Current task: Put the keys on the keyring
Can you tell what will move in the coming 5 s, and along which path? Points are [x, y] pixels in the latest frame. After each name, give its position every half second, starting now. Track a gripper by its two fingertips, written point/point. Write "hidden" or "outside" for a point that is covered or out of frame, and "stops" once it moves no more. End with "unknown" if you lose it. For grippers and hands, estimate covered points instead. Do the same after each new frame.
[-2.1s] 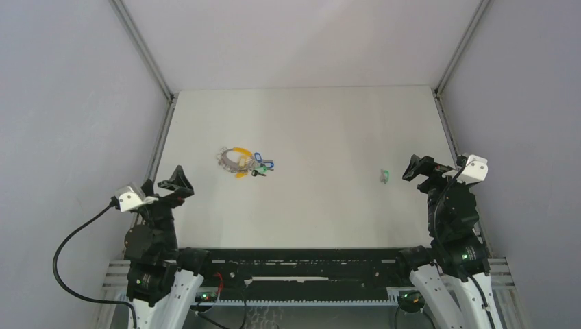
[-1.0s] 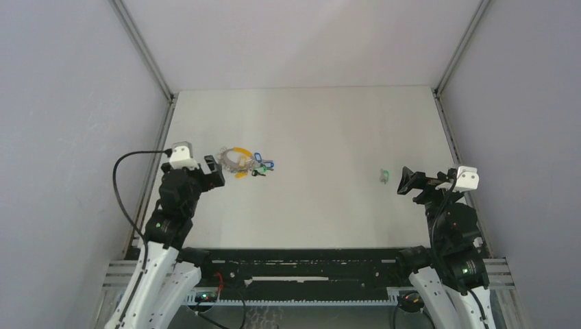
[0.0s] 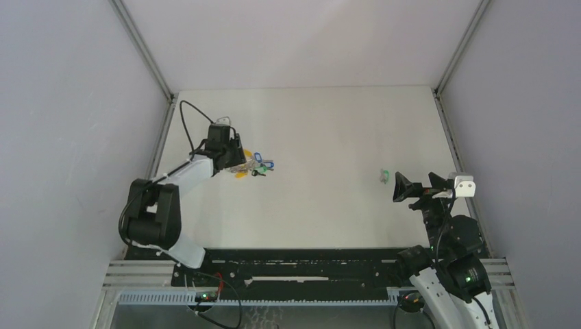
large keyring with coloured tagged keys: [244, 162] [247, 163] [268, 175] [272, 177] [272, 177] [273, 175] stops
robot's left gripper: [233, 161]/[244, 158] [242, 167]/[247, 165] [273, 177]/[277, 177] [275, 175]/[283, 176] [265, 186]/[273, 188] [264, 182]/[271, 184] [265, 179]/[274, 181] [269, 176]/[276, 178] [265, 179]/[272, 180] [261, 176]/[266, 176] [263, 176]/[264, 176]

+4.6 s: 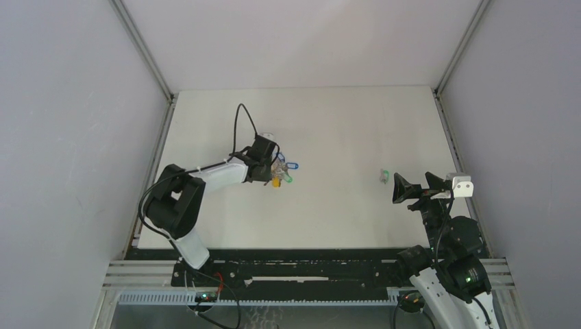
large keyring with coloured tagged keys: [274, 170] [275, 172] [281, 178] [285, 193] [291, 201] [299, 199] [303, 200] [303, 200] [305, 203] [309, 196] [304, 193]
robot's left gripper: [261, 176]/[265, 176] [265, 177]/[265, 177] [272, 180]/[272, 180] [276, 189]/[276, 189] [286, 187]/[286, 187] [293, 187]/[293, 187] [295, 187]/[295, 187] [295, 187]/[295, 187] [296, 187]/[296, 187] [290, 189]/[296, 195] [290, 182]/[297, 193]
robot's right gripper: [396, 173]/[425, 172] [394, 174]/[423, 172] [374, 179]/[400, 170] [331, 190]/[345, 175] [309, 190]/[315, 179] [300, 192]/[303, 185] [295, 187]/[296, 183] [296, 190]/[297, 187] [299, 189]/[299, 189] [305, 189]/[305, 189] [307, 186]/[307, 185]

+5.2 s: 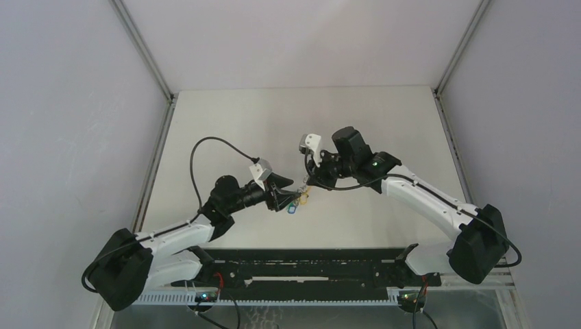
large keyring with coloured tagged keys: [301, 194] [306, 201] [308, 201] [307, 199] [308, 201] [308, 205] [306, 198] [304, 192] [304, 190] [305, 192] [308, 196]
robot's left gripper: [294, 182]/[300, 193] [298, 183]/[303, 196] [299, 181]/[304, 195] [302, 184]/[304, 194] [304, 189]/[306, 196] [307, 192]/[307, 195] [305, 189]/[305, 189] [303, 182]/[303, 182] [303, 182]/[303, 182] [303, 182]/[303, 182] [302, 178]/[304, 188]

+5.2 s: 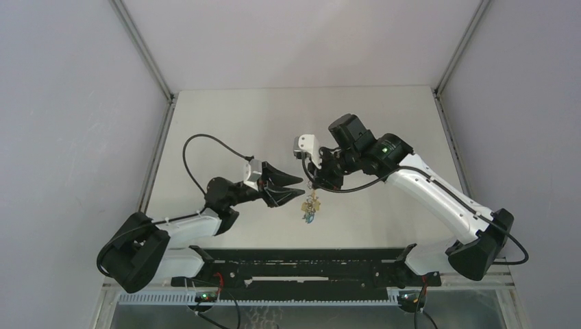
large keyring with coloured tagged keys: [311, 198] [312, 200] [315, 202] [311, 204] [310, 201] [310, 204] [303, 203] [293, 202] [288, 202] [281, 202] [276, 202]
robot's left gripper: [303, 180]/[304, 190] [310, 192]/[310, 198] [311, 192]/[312, 198] [311, 187]/[312, 195] [311, 190]/[312, 194] [312, 193]/[312, 193] [303, 192]/[303, 192] [294, 191]/[294, 191] [285, 187]/[285, 187] [278, 192]/[278, 192] [275, 194]/[275, 194]
robot's right gripper: [313, 186]/[313, 186] [313, 189]/[313, 189] [312, 190]/[313, 189] [311, 191]/[311, 190] [310, 190]/[310, 190] [309, 191]/[309, 190] [317, 190]/[321, 175] [332, 180]/[353, 161] [334, 179]/[355, 164] [345, 177]/[366, 170] [348, 173]/[368, 169]

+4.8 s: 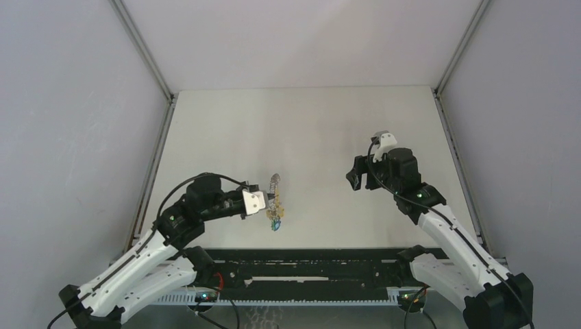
large keyring with coloured tagged keys: [275, 202] [278, 204] [281, 206] [284, 208] [287, 209] [289, 206] [289, 207] [287, 207] [289, 203] stops
robot's left gripper: [275, 196]/[275, 196] [276, 194]/[276, 194] [282, 197]/[282, 197] [282, 199]/[282, 199] [285, 202]/[285, 202] [286, 202]/[286, 202] [286, 202]/[286, 202] [285, 198]/[286, 201] [284, 188]/[286, 197] [288, 193]/[288, 195] [289, 196]/[289, 197]
robot's right gripper: [348, 175]/[368, 170] [349, 174]/[368, 170] [334, 178]/[346, 170] [306, 197]/[309, 182] [295, 199]/[295, 191] [288, 201]/[288, 195] [287, 203]/[286, 200] [287, 200]/[287, 200] [290, 191]/[290, 191] [289, 192]/[289, 191] [289, 196]/[289, 196]

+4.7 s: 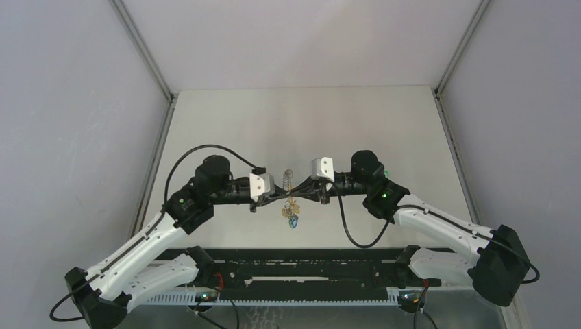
large keyring with coloured tagged keys: [290, 200] [291, 203] [291, 205] [289, 201] [286, 197] [277, 188] [269, 190] [263, 193] stops
robot's left gripper: [289, 194]/[289, 195] [289, 197]/[289, 197] [289, 198]/[289, 199] [289, 200]/[289, 200] [285, 192]/[285, 192] [275, 180]/[275, 180] [261, 181]/[261, 181] [258, 183]/[258, 183] stops
robot's right gripper: [289, 193]/[289, 192] [289, 198]/[289, 198] [289, 200]/[289, 199] [289, 200]/[289, 199] [298, 194]/[299, 180] [331, 173]/[346, 164] [373, 175]/[385, 176] [383, 185]/[389, 186] [384, 179]/[387, 179] [386, 181]/[387, 181] [359, 183]/[359, 183]

